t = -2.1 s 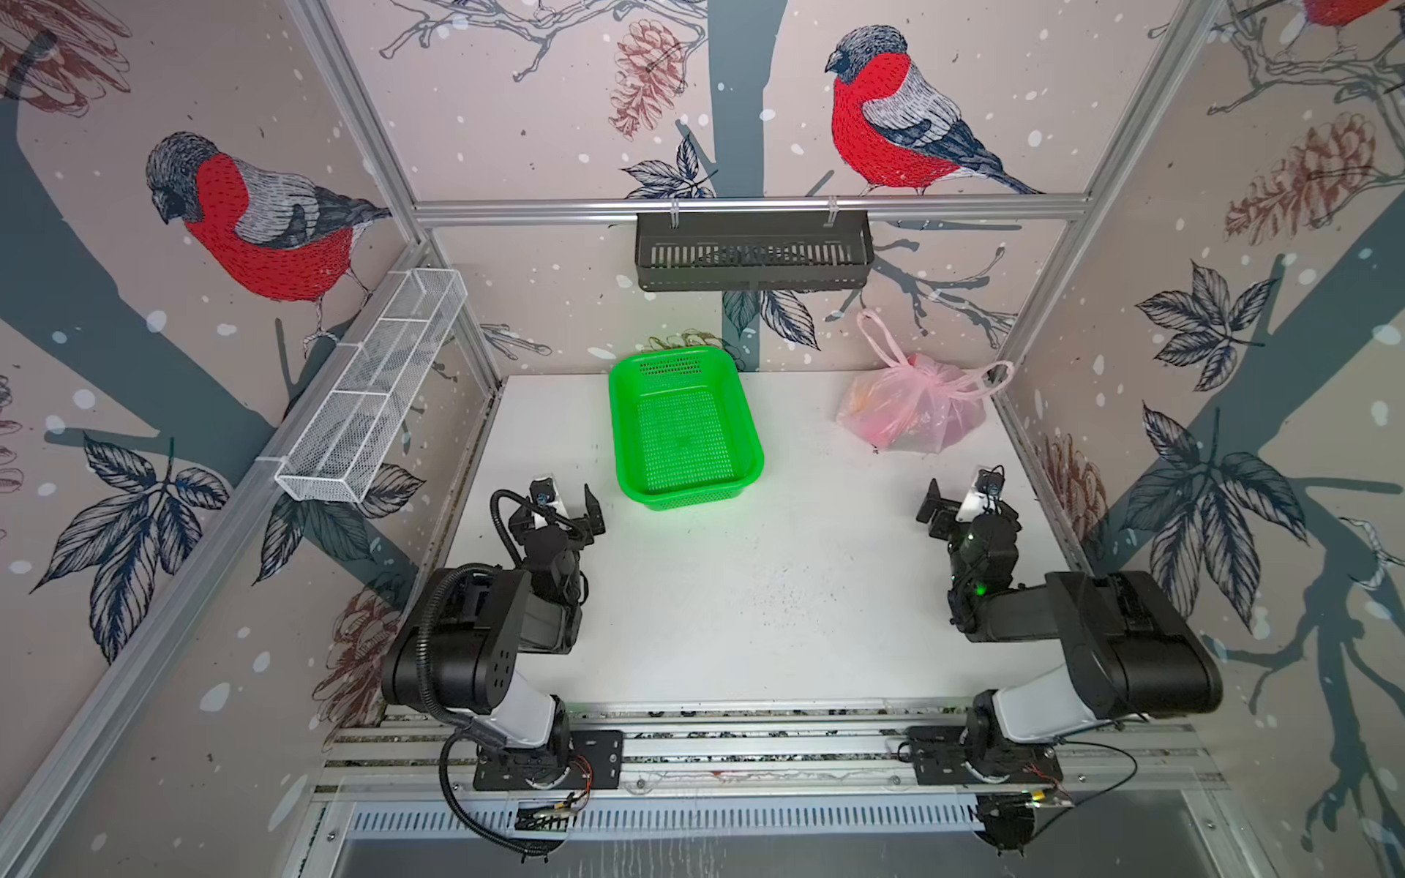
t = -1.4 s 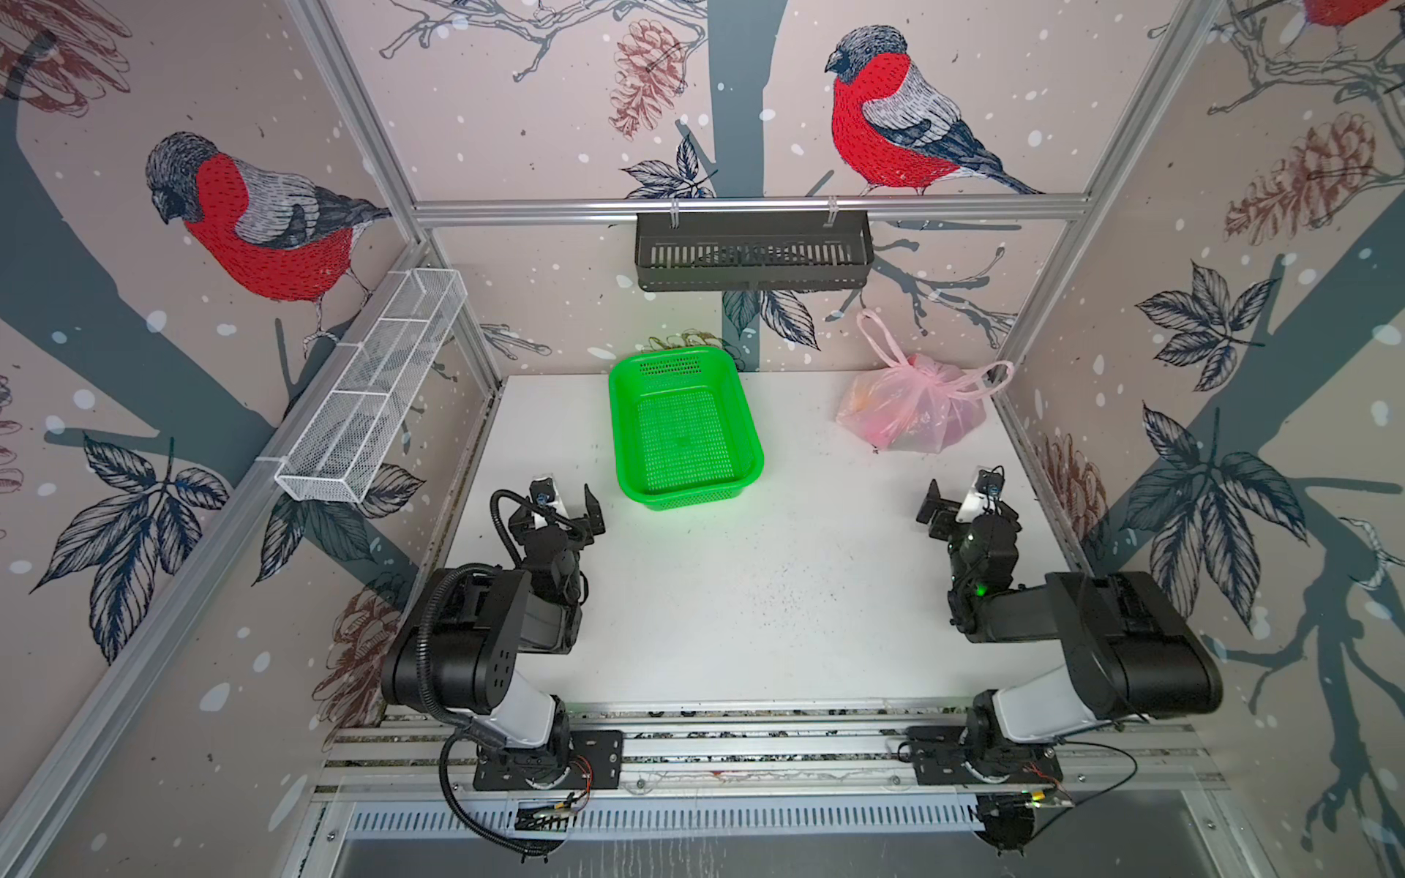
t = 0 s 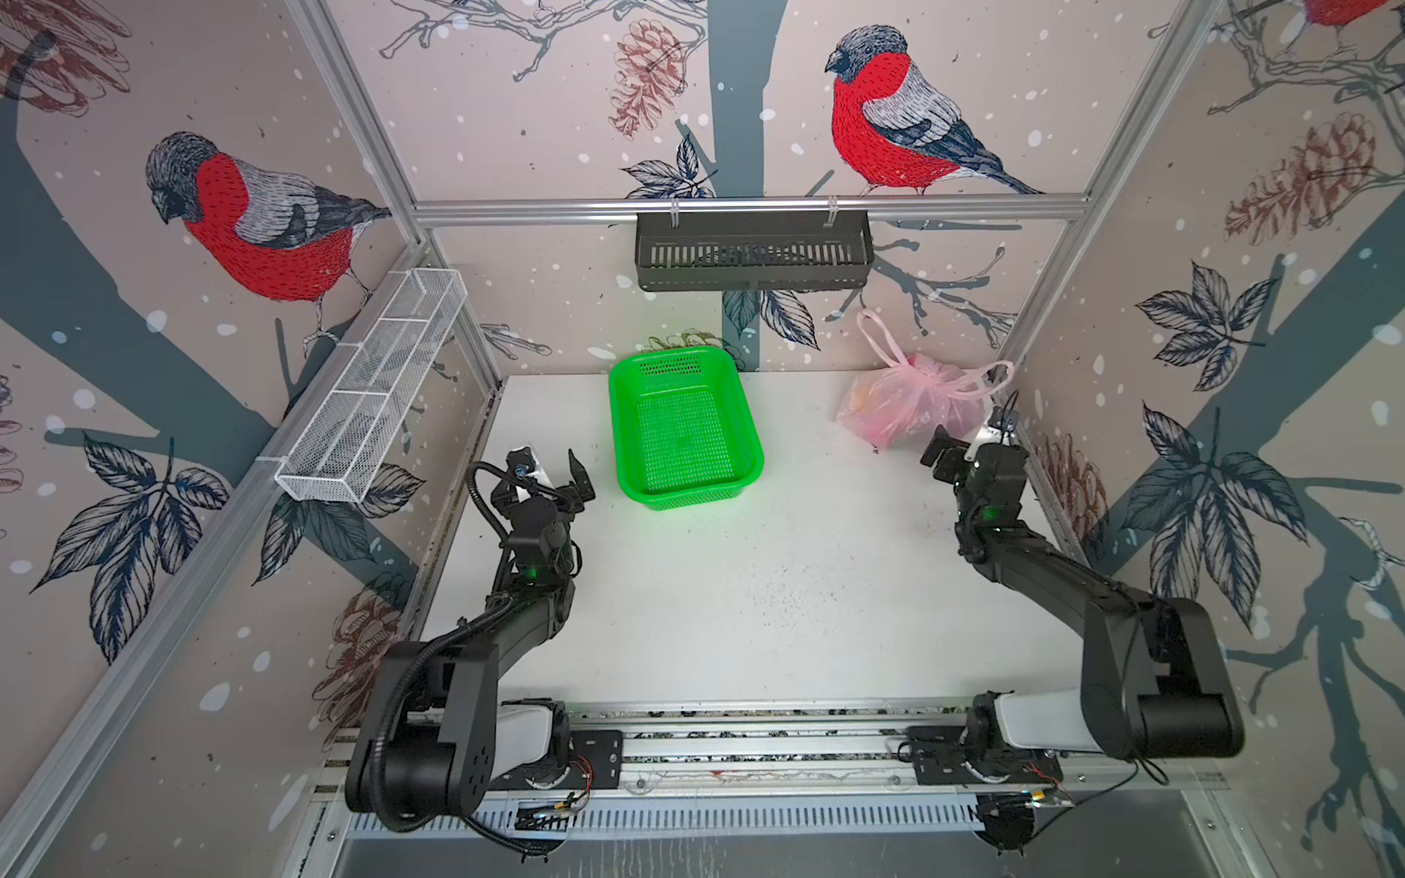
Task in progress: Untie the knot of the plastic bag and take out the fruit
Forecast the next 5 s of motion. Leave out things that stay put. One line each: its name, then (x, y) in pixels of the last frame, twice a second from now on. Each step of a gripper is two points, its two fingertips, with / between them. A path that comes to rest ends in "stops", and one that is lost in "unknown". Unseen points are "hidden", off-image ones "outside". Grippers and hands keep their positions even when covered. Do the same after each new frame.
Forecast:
green plastic basket: (685, 426) (685, 426) (685, 426) (686, 426) (691, 434) (726, 483) (795, 547) (836, 559) (861, 554) stops
left gripper: (514, 457)/(571, 450) (549, 433)/(586, 435) (602, 429)/(619, 434) (627, 435)/(638, 447) (628, 448)/(636, 457) (656, 493)/(663, 501) (718, 564)/(725, 571) (758, 581)/(765, 588) (786, 574)/(793, 582) (770, 564)/(782, 578) (708, 547)/(723, 565)
right gripper: (940, 428)/(990, 428) (926, 451)/(968, 458) (893, 463)/(930, 471) (886, 468)/(921, 475) (882, 470)/(918, 477) (888, 464)/(923, 471) (905, 448)/(940, 458) (916, 448)/(951, 459) (921, 449)/(956, 459) (912, 426)/(944, 435) (886, 389)/(913, 398)

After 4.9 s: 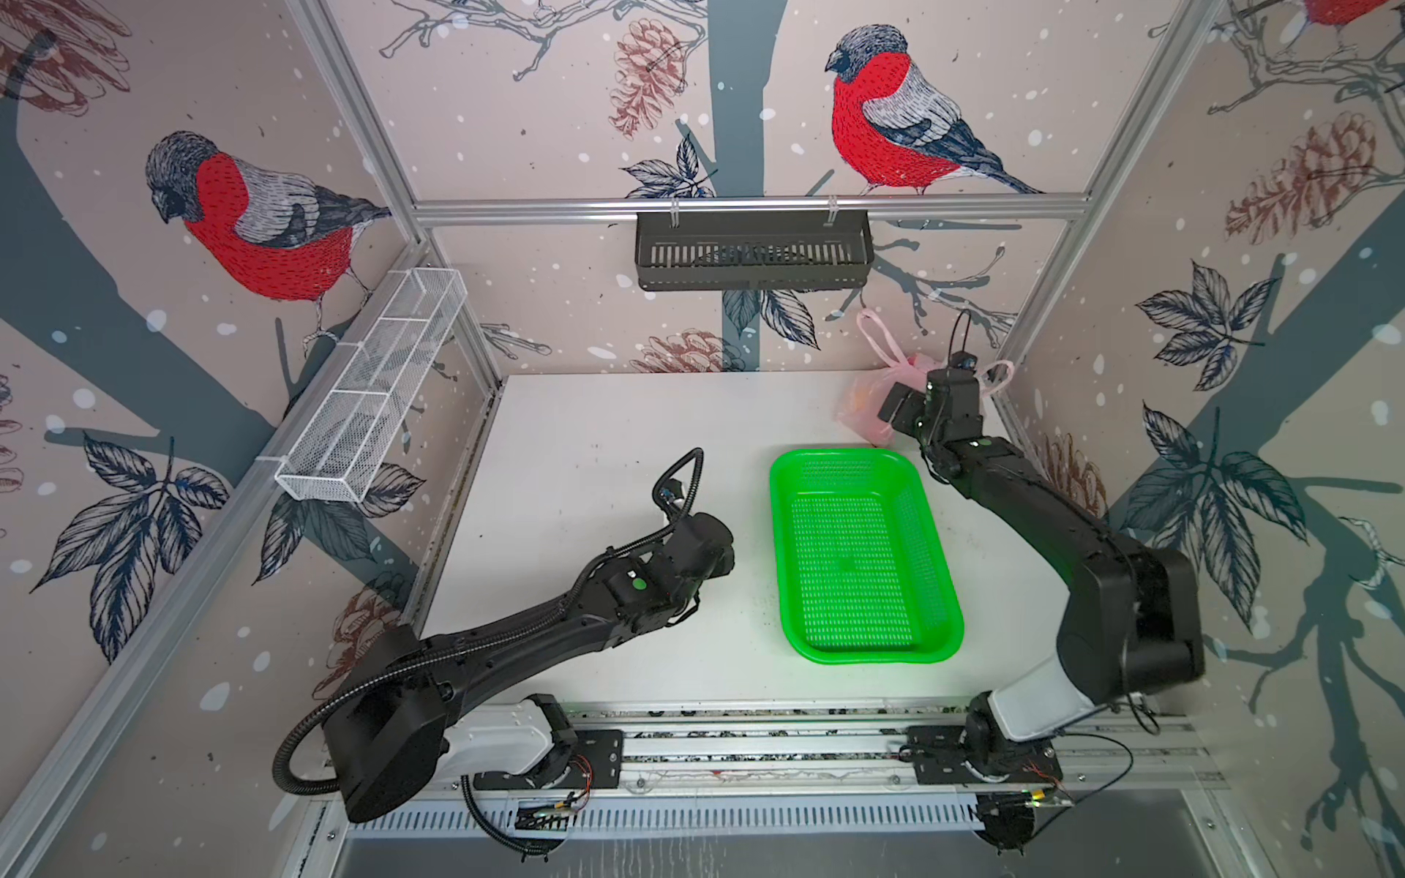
pink plastic bag of fruit: (915, 402) (915, 402) (912, 402) (888, 395) (774, 409) (667, 485) (662, 540) (663, 550) stops
left gripper: (716, 547)/(731, 564) (676, 549)/(692, 571) (665, 545)/(682, 569) (654, 539)/(672, 565) (634, 531)/(656, 540) (600, 504)/(619, 504) (614, 493)/(630, 507) (632, 493)/(645, 512) (641, 500)/(649, 515) stops
right gripper: (889, 391)/(915, 399) (876, 384)/(905, 391) (876, 386)/(892, 391) (850, 381)/(861, 385) (746, 408)/(754, 414) (677, 490)/(681, 499) (695, 527)/(706, 546) (695, 534)/(710, 558) (680, 532)/(693, 551) (661, 522)/(670, 533) (668, 522)/(675, 532)

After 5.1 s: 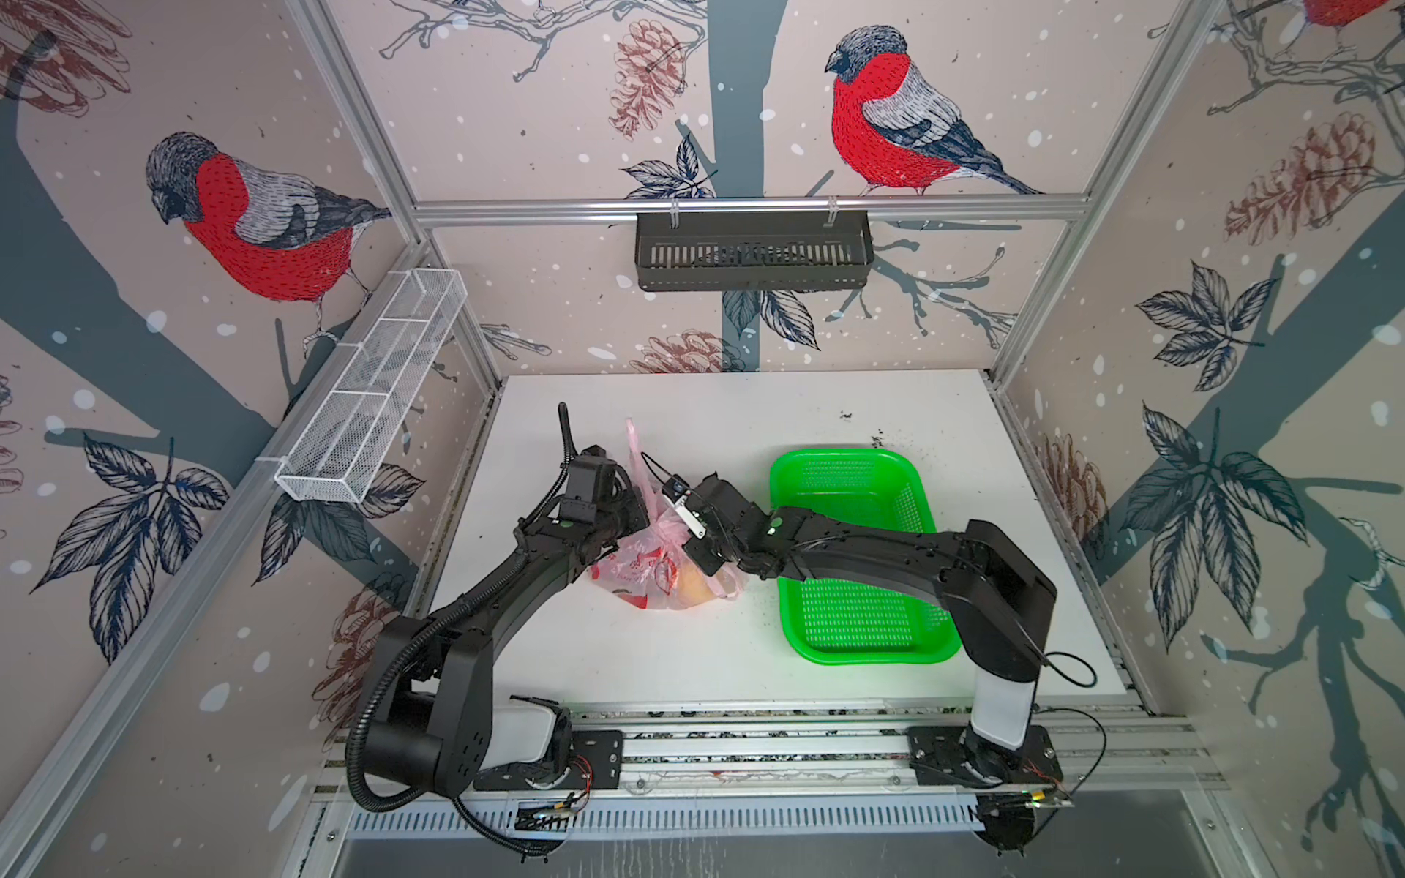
left gripper: (641, 511)/(648, 518) (621, 505)/(628, 514) (602, 517)/(609, 525) (597, 526)/(603, 535) (602, 524)/(608, 533) (604, 522)/(611, 531) (605, 522)/(611, 531) (598, 520)/(605, 529) (593, 520)/(599, 529) (585, 517)/(594, 530) (577, 505)/(592, 519)
right gripper: (670, 522)/(676, 531) (713, 525)/(720, 533) (730, 514)/(736, 525) (705, 510)/(715, 528) (675, 512)/(686, 531) (663, 517)/(675, 533) (672, 518)/(679, 527) (706, 505)/(713, 514) (735, 483)/(742, 492) (742, 475)/(747, 482) (741, 473)/(749, 483)

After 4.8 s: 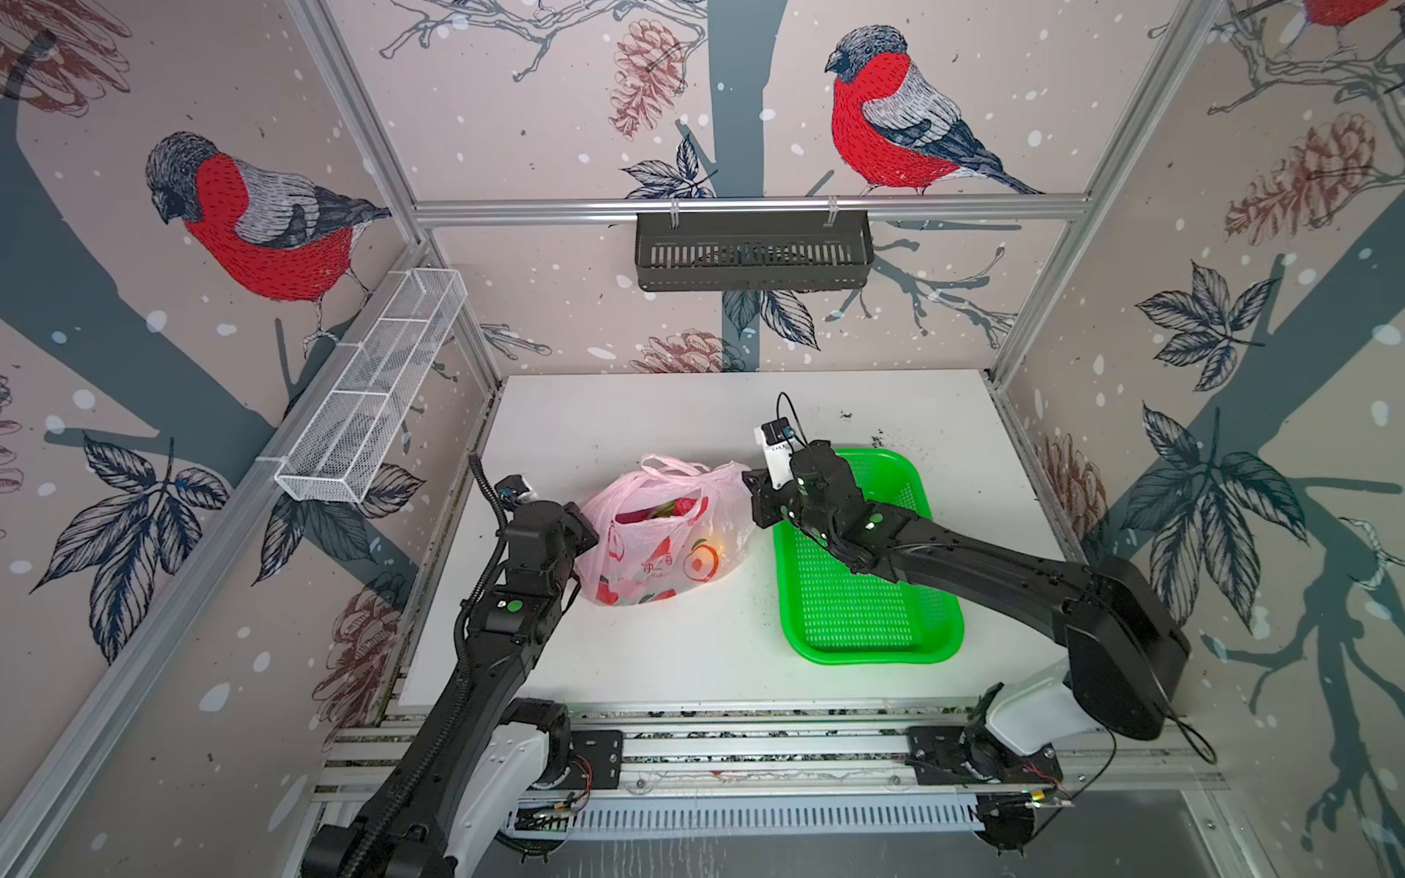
left gripper: (577, 511)/(593, 533) (575, 492)/(591, 492) (615, 484)/(629, 496) (660, 489)/(666, 517) (674, 478)/(681, 502) (640, 477)/(648, 490) (620, 488)/(627, 497) (608, 496)/(615, 503) (606, 501)/(613, 508) (599, 490)/(605, 496) (589, 453)/(595, 458)
right gripper: (742, 472)/(749, 481) (738, 474)/(749, 487) (734, 475)/(750, 486) (735, 476)/(753, 483) (736, 479)/(758, 483) (737, 482)/(761, 486) (700, 508)/(724, 505) (667, 517)/(689, 505) (662, 508)/(678, 500) (677, 488)/(685, 485) (708, 457)/(715, 457)

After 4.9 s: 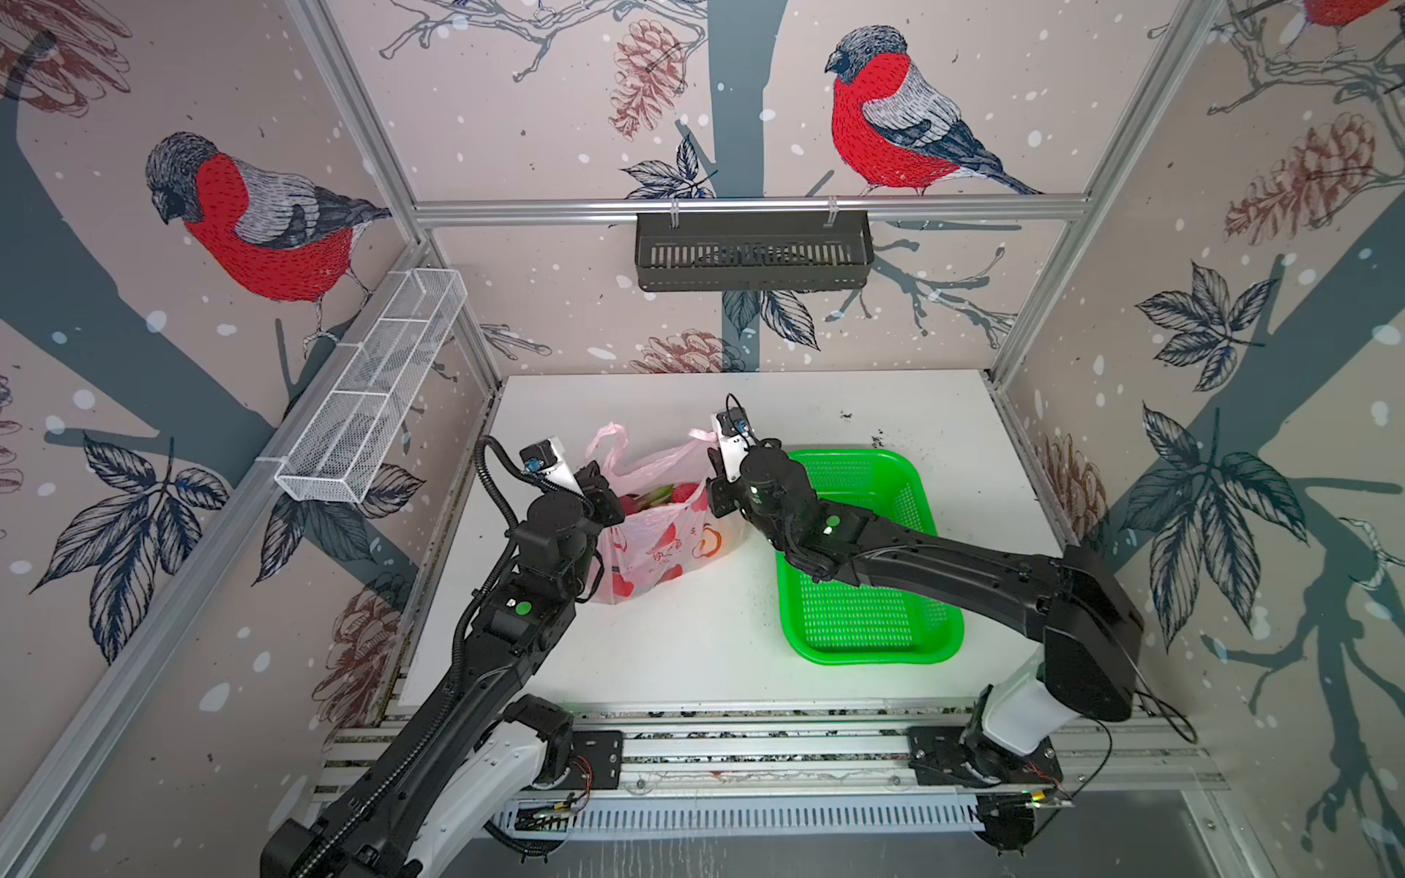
left gripper: (591, 465)/(597, 470) (584, 420)/(590, 425) (578, 438)/(584, 442) (580, 498)/(586, 503) (580, 527)/(586, 531) (577, 533)/(584, 538) (582, 527)/(588, 531) (580, 529)/(586, 533) (577, 529)/(584, 533) (581, 532)/(587, 537) (582, 539)/(589, 543)
right gripper: (709, 468)/(716, 468) (706, 428)/(712, 428) (700, 443)/(707, 443) (713, 507)/(720, 507) (742, 533)/(749, 533) (735, 516)/(755, 511) (709, 558)/(733, 542) (678, 514)/(702, 507) (643, 516)/(665, 507) (656, 528)/(675, 526) (665, 550)/(680, 551)

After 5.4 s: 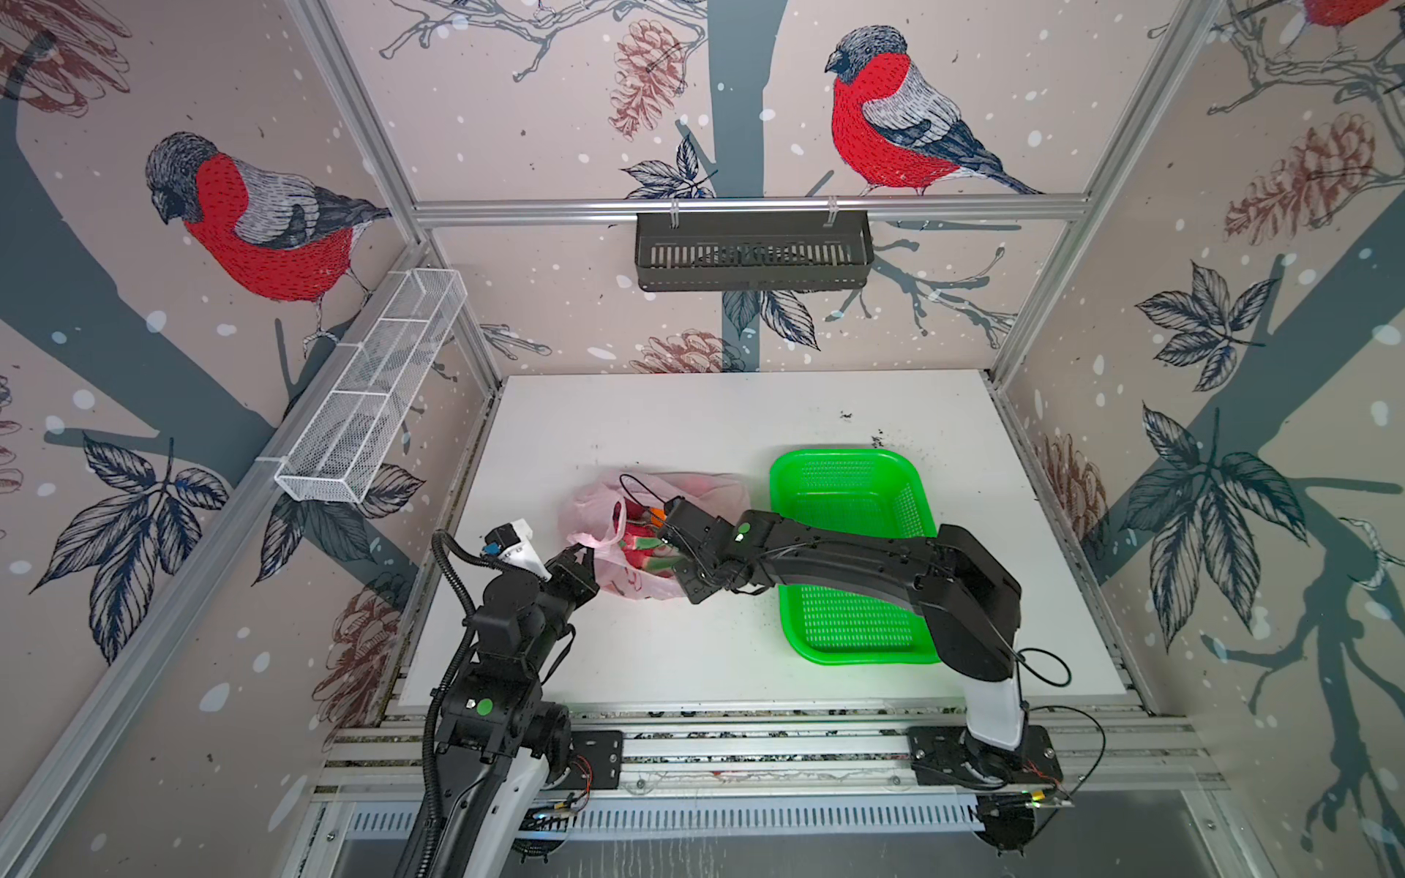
left gripper: (582, 547)/(591, 551) (567, 560)/(587, 574) (569, 564)/(591, 579) (574, 564)/(593, 581) (578, 561)/(595, 579) stops
right gripper: (670, 573)/(683, 575) (687, 571)/(701, 575) (678, 538)/(694, 540) (654, 525)/(674, 534) stops

